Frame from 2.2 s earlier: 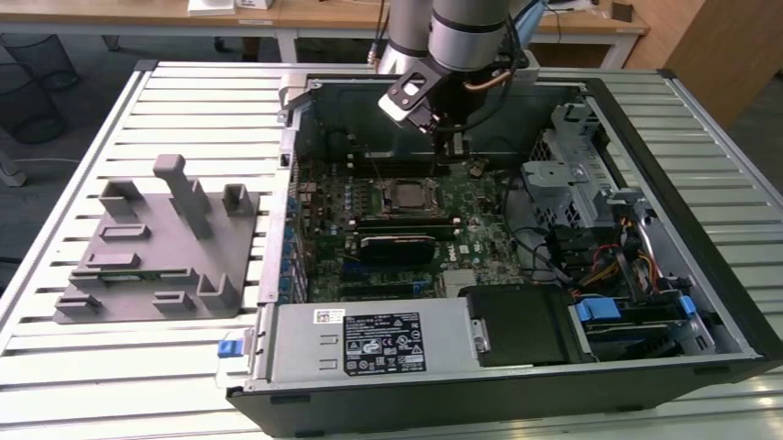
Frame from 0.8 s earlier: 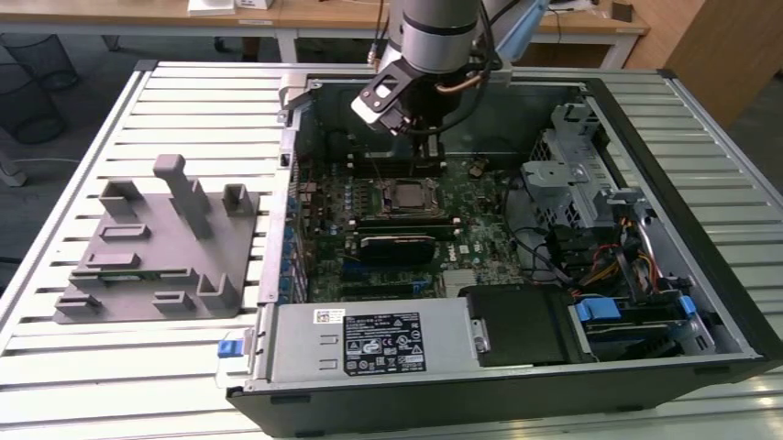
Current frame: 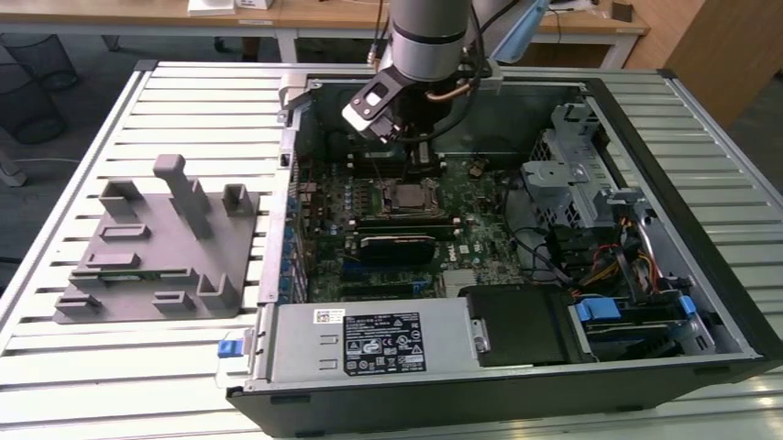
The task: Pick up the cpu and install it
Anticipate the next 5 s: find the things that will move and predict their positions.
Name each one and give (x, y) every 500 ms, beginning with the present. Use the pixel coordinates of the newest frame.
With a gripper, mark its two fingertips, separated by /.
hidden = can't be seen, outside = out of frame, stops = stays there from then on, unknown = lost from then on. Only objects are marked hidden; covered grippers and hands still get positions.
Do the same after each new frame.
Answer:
gripper: (410, 185)/(410, 185) (405, 187)/(405, 187) (402, 190)/(402, 190) (400, 193)/(400, 193) stops

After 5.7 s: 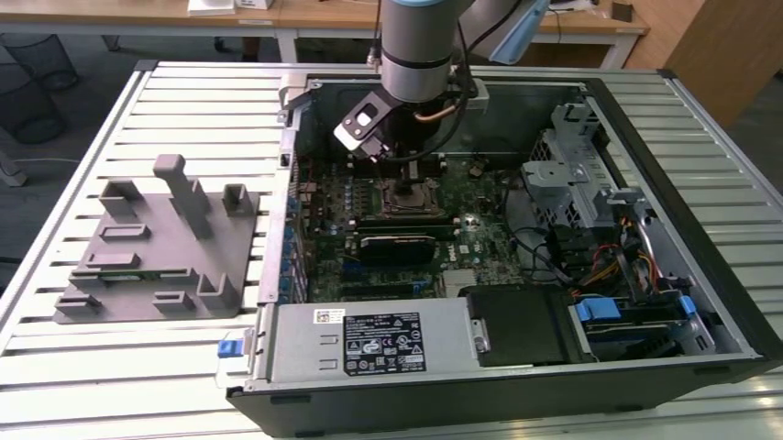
gripper: (402, 197)/(402, 197) (404, 197)/(403, 197) (404, 197)/(404, 197) (404, 195)/(404, 195) (404, 192)/(404, 192) (405, 189)/(405, 188) (405, 185)/(405, 185) (406, 182)/(406, 182) (406, 178)/(406, 178) stops

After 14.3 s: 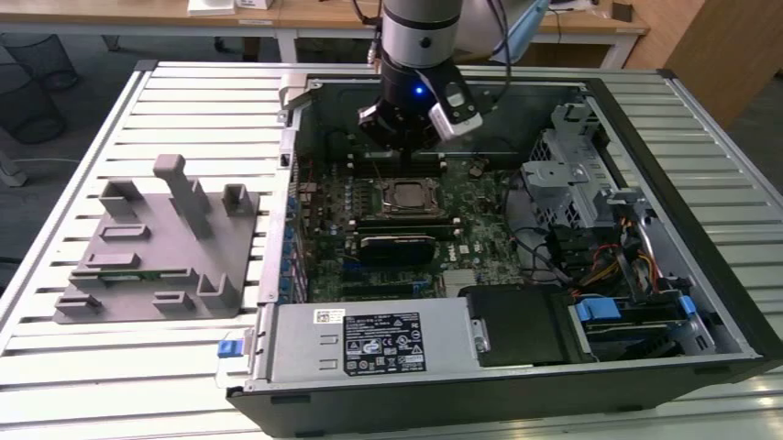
gripper: (402, 171)/(402, 171) (399, 171)/(398, 171) (392, 172)/(392, 172) (389, 172)/(388, 172) (383, 172)/(383, 172) (378, 172)/(377, 172) (372, 172)/(372, 172) (367, 172)/(367, 172) (363, 170)/(363, 170) (360, 167)/(359, 167) (359, 163)/(359, 163)

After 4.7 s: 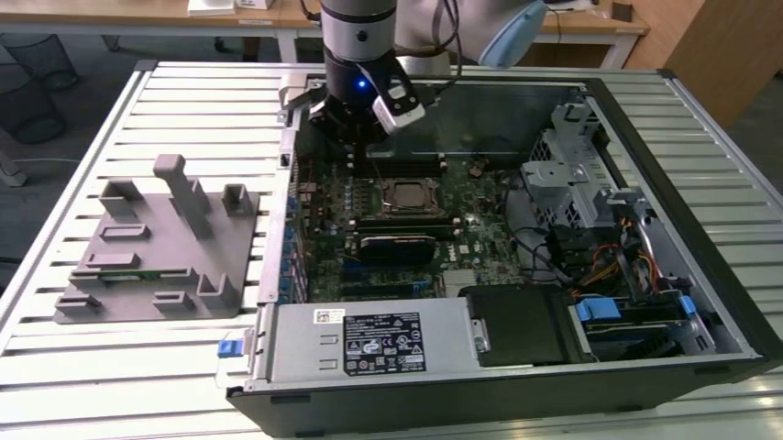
thin metal CPU socket lever: (376, 169) (379, 167) (382, 166) (385, 165) (389, 167) stops
gripper: (359, 165)/(359, 165) (359, 162)/(359, 162) (365, 162)/(364, 162) (377, 161)/(377, 161) (382, 161)/(382, 161) (382, 159)/(382, 159) (384, 159)/(383, 159) (388, 161)/(388, 161) (391, 162)/(390, 163) stops

